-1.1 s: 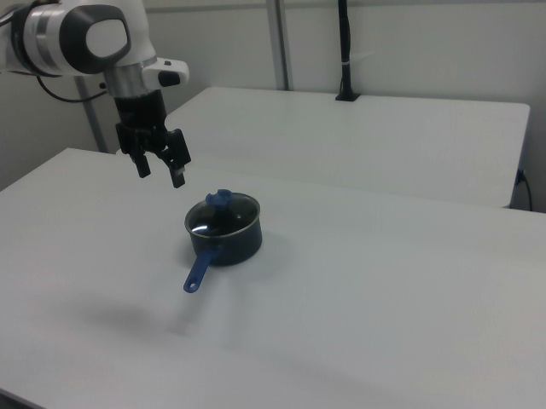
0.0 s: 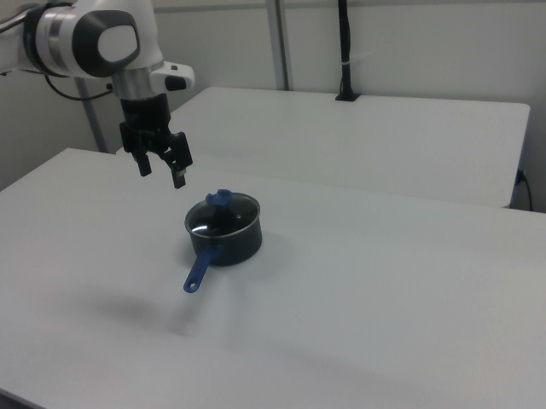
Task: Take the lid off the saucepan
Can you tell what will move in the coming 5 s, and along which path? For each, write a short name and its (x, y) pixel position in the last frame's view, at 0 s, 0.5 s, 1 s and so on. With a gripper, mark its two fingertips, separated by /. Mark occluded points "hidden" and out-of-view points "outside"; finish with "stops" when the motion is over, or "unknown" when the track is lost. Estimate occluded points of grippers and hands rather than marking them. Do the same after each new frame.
glass lid with blue knob: (223, 213) (223, 213) (223, 213) (222, 213) (221, 213) (217, 211) (195, 199) (170, 191) (129, 226) (115, 244) (114, 253)
black robot gripper: (146, 174)/(180, 187) (176, 178)/(204, 190) (206, 183)/(227, 194) (212, 188)/(230, 197) (212, 192)/(227, 200) (209, 195)/(222, 200) (186, 183)/(199, 189) (160, 176)/(174, 182) (119, 212)/(132, 217) (105, 229)/(119, 234) (104, 237)/(119, 243)

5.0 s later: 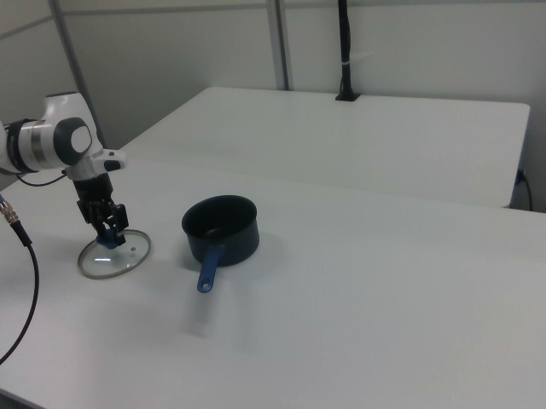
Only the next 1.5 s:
black robot gripper: (104, 238)/(119, 244) (119, 213)/(141, 220) (133, 188)/(164, 196) (145, 167)/(183, 176)

